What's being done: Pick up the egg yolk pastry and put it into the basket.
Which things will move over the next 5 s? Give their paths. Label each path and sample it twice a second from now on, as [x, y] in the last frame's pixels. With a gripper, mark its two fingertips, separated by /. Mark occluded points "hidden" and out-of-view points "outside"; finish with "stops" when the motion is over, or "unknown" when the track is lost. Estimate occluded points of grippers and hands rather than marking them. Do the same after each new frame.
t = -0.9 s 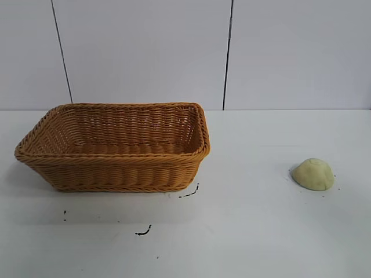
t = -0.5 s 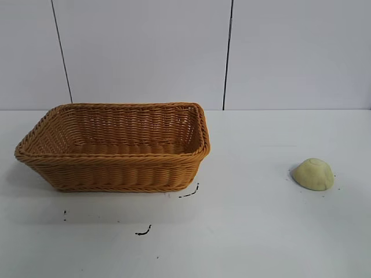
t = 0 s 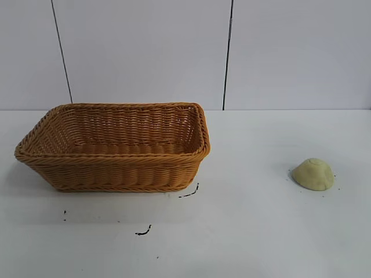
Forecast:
pale yellow egg yolk pastry: [313, 174] [313, 174] [313, 174] [313, 174] [313, 174] [314, 174] [315, 172] [321, 118] [314, 62] [259, 56] [159, 77]
robot's right gripper: outside outside [343, 87]/outside [309, 113]/[341, 112] [299, 156]/[329, 154] [294, 175]/[324, 174] [302, 174]/[314, 173] [308, 128]/[319, 127] [301, 57]/[312, 57] [250, 54]/[260, 54] [147, 79]/[158, 77]

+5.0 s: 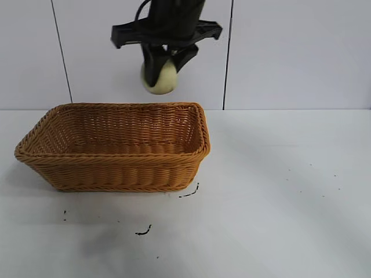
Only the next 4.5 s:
pale yellow egg yolk pastry: [159, 77] [133, 134] [130, 145] [129, 148] stops
robot's right gripper: [147, 79]/[158, 77] [122, 134]/[132, 130] [118, 150]/[136, 144] [104, 91]/[130, 86] [183, 73]/[206, 69] [285, 63]/[309, 60] [305, 63]/[329, 63] [357, 28]/outside outside outside

